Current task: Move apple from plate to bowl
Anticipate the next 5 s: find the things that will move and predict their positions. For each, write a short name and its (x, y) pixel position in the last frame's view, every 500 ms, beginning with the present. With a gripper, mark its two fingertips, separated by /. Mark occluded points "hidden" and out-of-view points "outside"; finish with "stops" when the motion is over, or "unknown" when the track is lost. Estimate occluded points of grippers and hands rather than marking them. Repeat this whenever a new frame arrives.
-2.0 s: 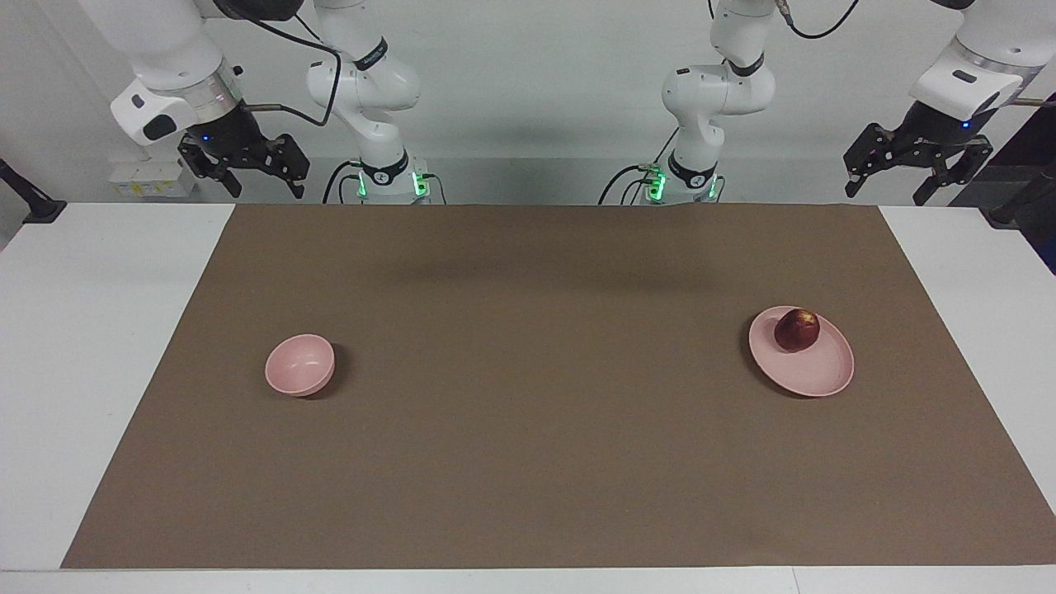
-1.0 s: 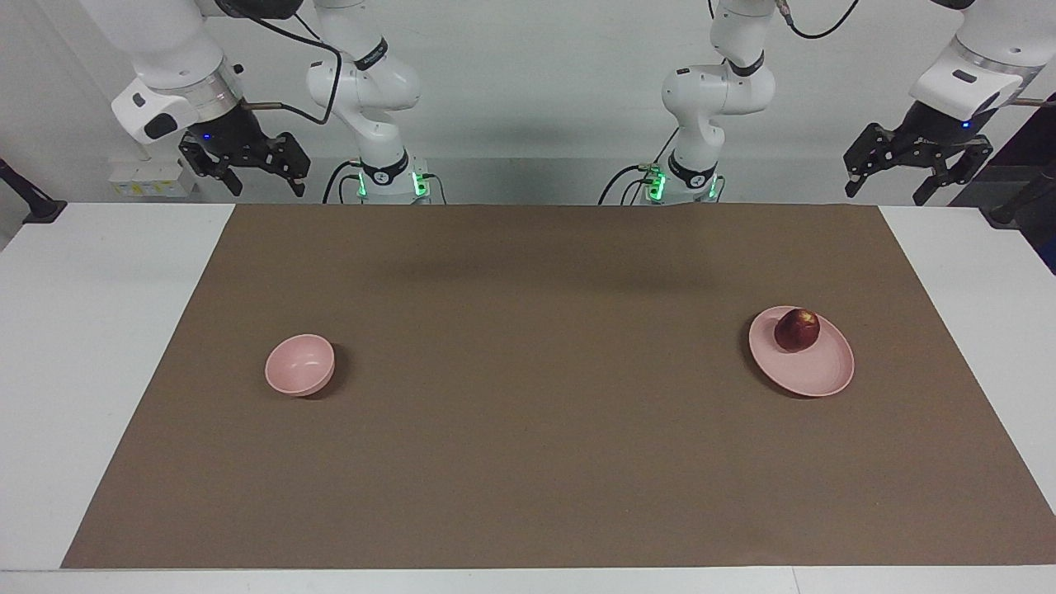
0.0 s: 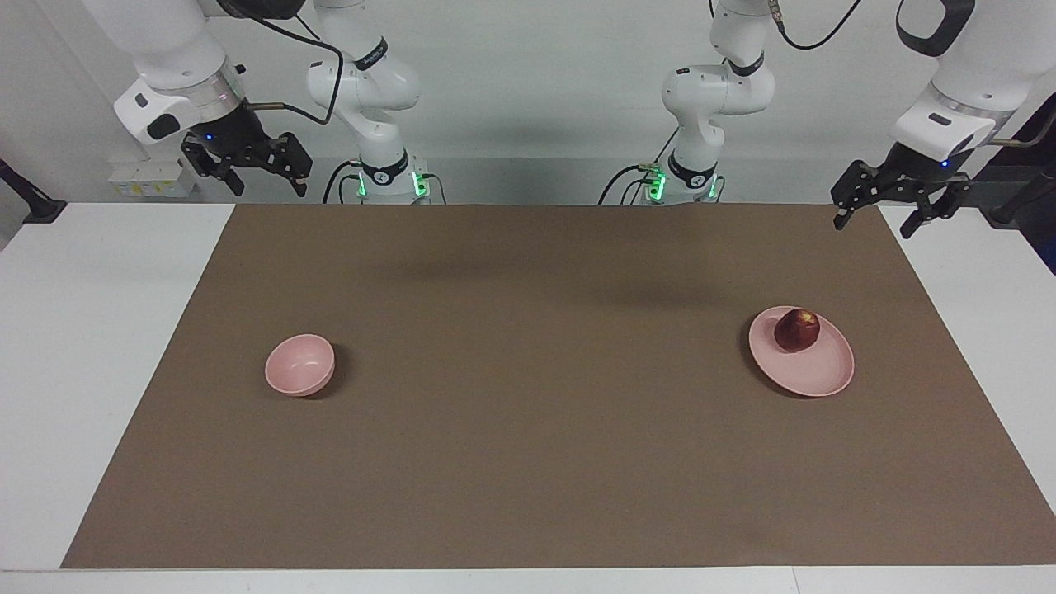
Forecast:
red apple: (797, 330) (797, 330) (797, 330) (797, 330) (799, 331) (801, 330) (781, 318) (716, 301) (665, 290) (639, 281) (618, 270)
robot's left gripper: (841, 227)/(902, 234) (811, 285)/(867, 292) (785, 321)/(834, 326) (782, 332)/(828, 335) (783, 333)/(819, 335) (789, 335)/(825, 337) (765, 312)/(801, 318) (700, 296)/(730, 307) (654, 285)/(678, 299) (636, 277)/(658, 292) (604, 262)/(628, 277)
robot's right gripper: (242, 191)/(300, 192) (242, 191)/(300, 191) (245, 190)/(302, 192) (276, 191)/(326, 201) (328, 202)/(369, 219) (411, 218)/(442, 242) (466, 224)/(486, 254) (526, 227)/(534, 261) (563, 235)/(563, 275) (585, 249)/(587, 286) (600, 250)/(600, 285)

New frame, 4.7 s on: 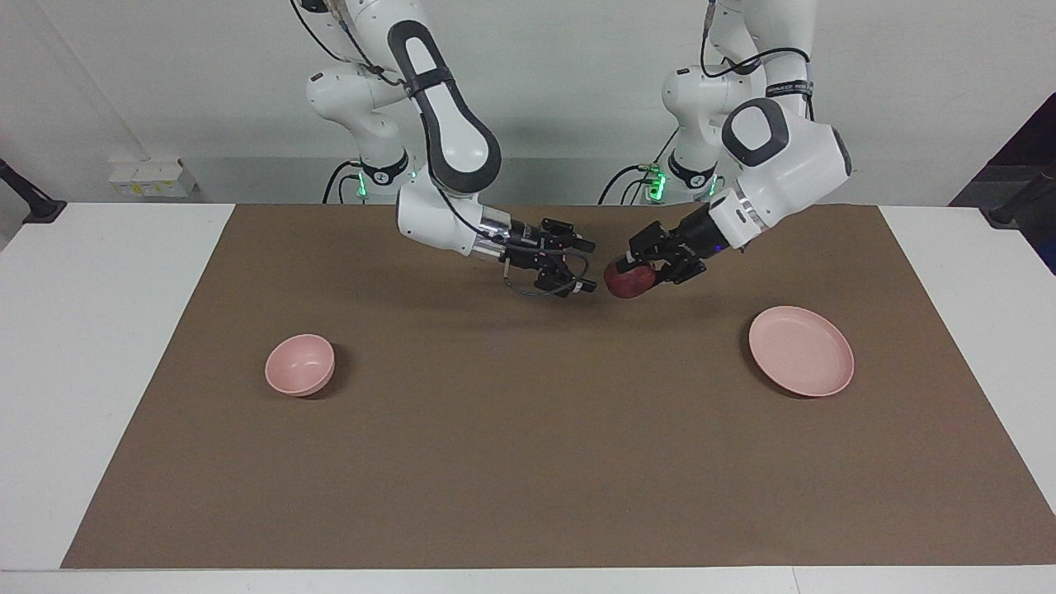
red apple: (629, 277) (612, 265) (607, 261) (607, 262) (591, 273) (552, 289) (497, 299) (413, 309) (323, 326) (291, 341) (294, 357)
robot's left gripper: (621, 271)/(644, 287) (596, 257)/(620, 272) (596, 257)/(619, 271) (595, 254)/(620, 270) (602, 253)/(635, 271) (677, 279)/(718, 290) (766, 294)/(818, 300) (820, 239)/(883, 247) (823, 201)/(887, 209) (833, 200)/(896, 207) (833, 200)/(896, 207)
robot's right gripper: (594, 249)/(595, 286) (603, 248)/(605, 283) (608, 249)/(610, 280) (608, 250)/(610, 280) (597, 261)/(597, 292) (551, 286)/(554, 316) (487, 292)/(497, 320) (402, 307)/(423, 331) (300, 325)/(333, 340) (273, 341)/(309, 354) (281, 355)/(314, 367)

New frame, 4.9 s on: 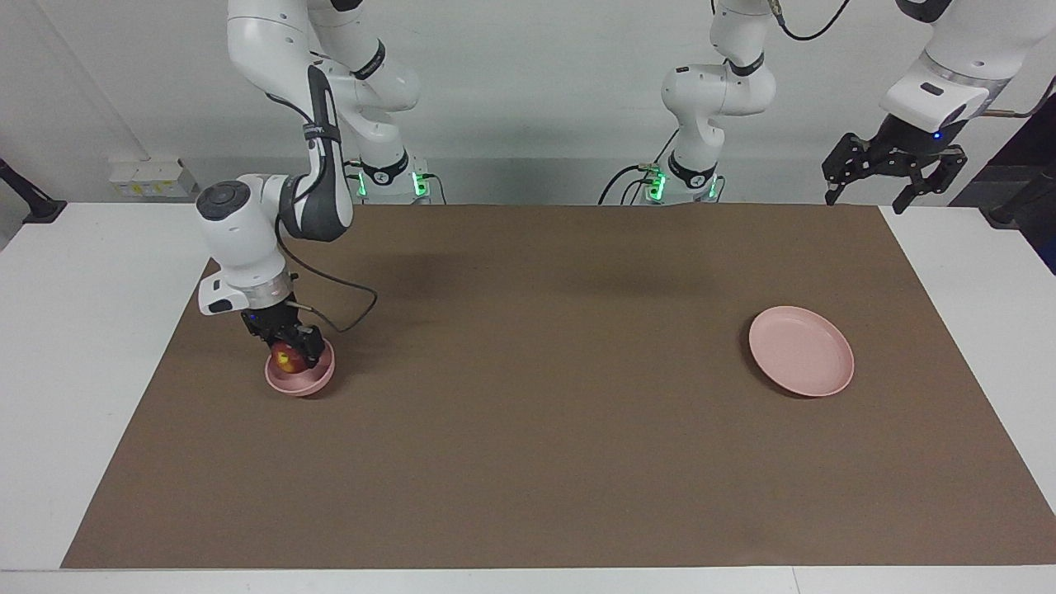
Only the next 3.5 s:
robot's right gripper: (279, 352)/(312, 365) (272, 349)/(312, 364) (253, 305)/(302, 315) (255, 236)/(310, 242) (249, 201)/(304, 207) stops

